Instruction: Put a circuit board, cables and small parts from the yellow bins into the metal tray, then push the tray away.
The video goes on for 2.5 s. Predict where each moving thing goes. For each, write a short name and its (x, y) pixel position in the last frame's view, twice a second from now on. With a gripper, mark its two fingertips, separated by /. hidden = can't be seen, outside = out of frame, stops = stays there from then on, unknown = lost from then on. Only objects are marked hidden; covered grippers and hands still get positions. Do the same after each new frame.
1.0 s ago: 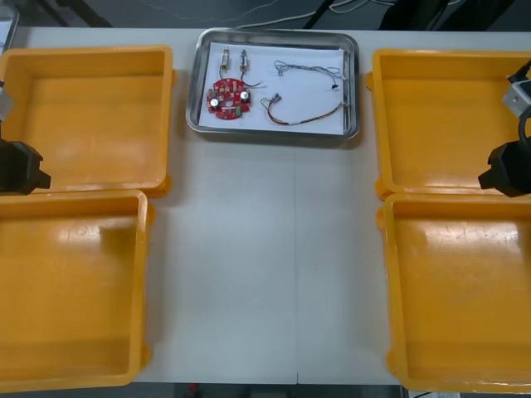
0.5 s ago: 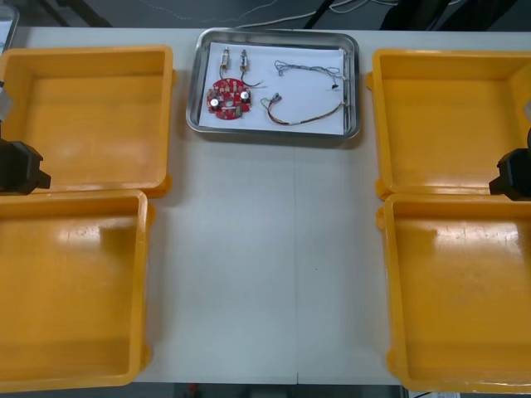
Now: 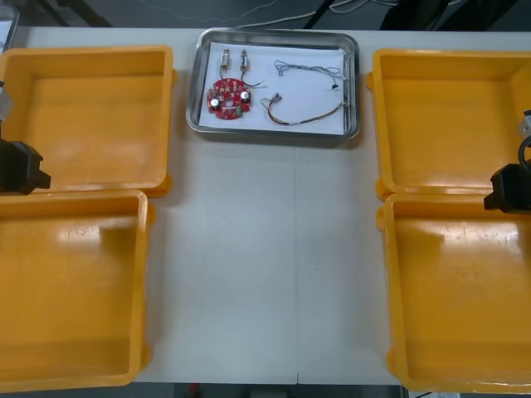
robot's right gripper: (487, 207)/(519, 209) (486, 215)/(517, 218) (475, 220)/(504, 223) (479, 229)/(510, 231) stops

